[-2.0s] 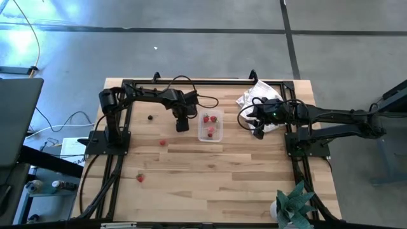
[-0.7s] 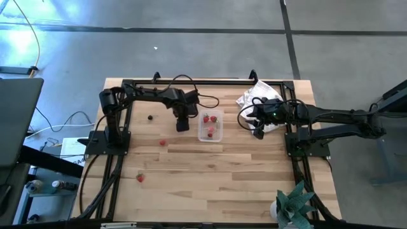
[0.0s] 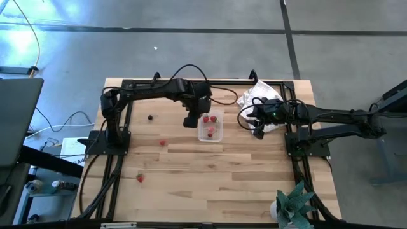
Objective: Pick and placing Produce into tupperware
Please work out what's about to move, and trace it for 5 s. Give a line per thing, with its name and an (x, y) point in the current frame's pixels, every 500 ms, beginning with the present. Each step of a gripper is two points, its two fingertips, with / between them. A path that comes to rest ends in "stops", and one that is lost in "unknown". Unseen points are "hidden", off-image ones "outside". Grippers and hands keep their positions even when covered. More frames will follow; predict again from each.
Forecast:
robot's left gripper: (201, 113)/(200, 117) (212, 123)/(210, 127) (212, 119)/(210, 123) (211, 122)/(209, 125) (209, 123)/(207, 126) (209, 123)/(207, 127) (210, 122)/(206, 128) (210, 120)/(207, 125) (204, 104)/(202, 110) (191, 100)/(190, 106) (163, 107)/(164, 113)

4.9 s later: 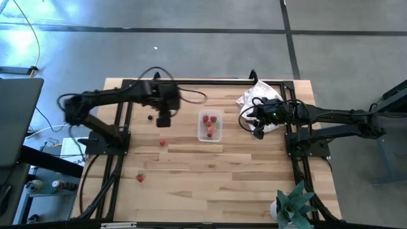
robot's left gripper: (171, 107)/(170, 113) (151, 113)/(153, 117) stops

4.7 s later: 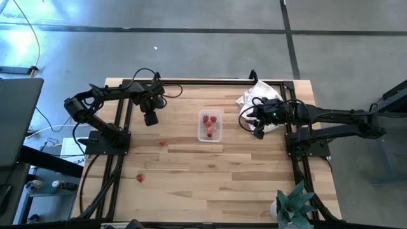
robot's left gripper: (150, 112)/(151, 117) (147, 113)/(149, 117) (148, 112)/(150, 117) (148, 114)/(150, 118) (148, 113)/(151, 118) (149, 114)/(151, 117) (152, 115)/(153, 118) (166, 112)/(167, 115) (193, 104)/(193, 108) (208, 111)/(206, 115) (211, 120)/(210, 124)

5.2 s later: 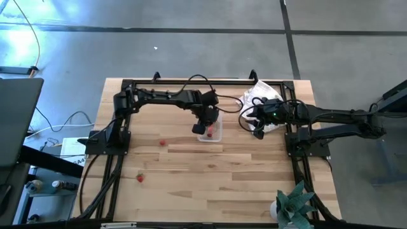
robot's left gripper: (212, 121)/(211, 125) (213, 124)/(212, 128) (216, 121)/(214, 125) (213, 123)/(212, 127) (214, 123)/(212, 128) (213, 121)/(211, 126) (201, 112)/(199, 117) (185, 116)/(183, 121) (157, 120)/(158, 126) (158, 130)/(158, 135) (162, 137)/(163, 142)

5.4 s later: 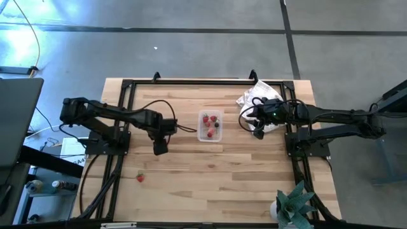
red raspberry: hidden hidden hidden hidden hidden hidden hidden hidden (189, 130) (203, 107) (207, 115)
robot's left gripper: (161, 138)/(162, 143) (162, 137)/(164, 142) (160, 137)/(162, 142) (160, 137)/(164, 144) (159, 140)/(162, 147) (161, 140)/(165, 146) (162, 140)/(164, 144) (167, 139)/(168, 143) (190, 128)/(190, 132) (206, 105)/(205, 110) (212, 113)/(210, 117)

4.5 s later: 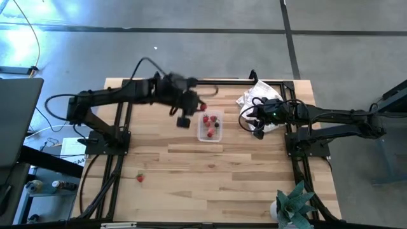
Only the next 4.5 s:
red raspberry: (203, 107) (207, 115) (211, 123) hidden hidden hidden hidden hidden hidden (209, 120)
robot's left gripper: (206, 105)/(205, 110) (212, 113)/(210, 117) (213, 122)/(212, 126) (216, 123)/(214, 126) (214, 121)/(213, 125) (213, 121)/(211, 124) (214, 121)/(212, 124) (214, 119)/(212, 125) (213, 116)/(210, 122) (202, 109)/(200, 115)

